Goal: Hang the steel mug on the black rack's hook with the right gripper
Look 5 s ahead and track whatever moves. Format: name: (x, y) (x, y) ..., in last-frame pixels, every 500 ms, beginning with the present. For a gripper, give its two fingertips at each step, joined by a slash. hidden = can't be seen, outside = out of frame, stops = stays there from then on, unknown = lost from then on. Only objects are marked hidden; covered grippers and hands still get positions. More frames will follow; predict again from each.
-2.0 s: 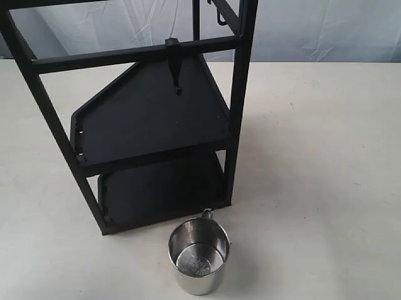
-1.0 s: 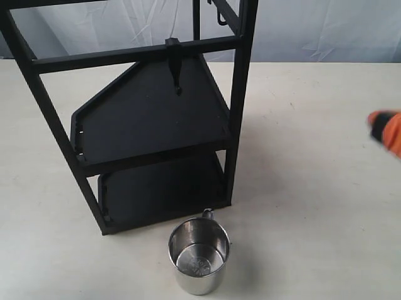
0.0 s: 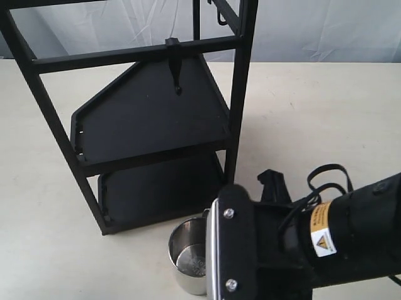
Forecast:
steel mug: (199, 254) hidden hidden (195, 254) (206, 249) (285, 177) (314, 170) (284, 184) (227, 155) (237, 135) (234, 143)
robot's right gripper: outside/(226, 249) (189, 295)/(186, 249) outside/(189, 267) (182, 287)/(182, 284) (190, 280)/(191, 275) (290, 212)/(292, 207) (323, 254)/(324, 248) (285, 226)/(286, 221) (204, 233)/(204, 229) (233, 167)/(233, 163) (226, 189)/(226, 185)

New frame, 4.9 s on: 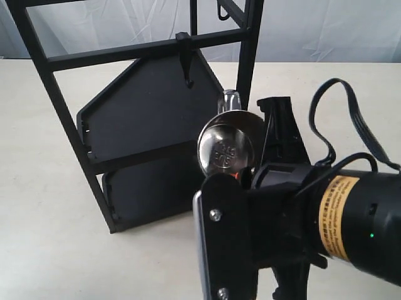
steel mug: (233, 142) (237, 146) (234, 123) (211, 130) (211, 134) (206, 131) (197, 133) (196, 135) (189, 135) (183, 135) (182, 135)
robot's right gripper: (225, 187)/(224, 183) (238, 183)/(237, 180) (233, 160)/(232, 157) (215, 167)/(214, 164) (216, 174)/(214, 171) (213, 169)/(211, 167) (200, 176)/(198, 173) (205, 172)/(204, 170) (208, 182)/(193, 145) (208, 183)/(194, 144) (186, 197)/(171, 158)

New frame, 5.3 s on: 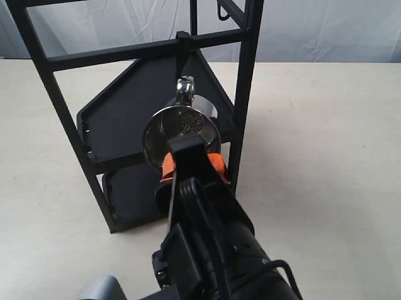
robot's right gripper: (183, 204)/(169, 163) (184, 192)/(182, 145) (216, 150)/(222, 133) (286, 105)/(286, 105) (301, 96)/(301, 96) outside outside outside outside stops

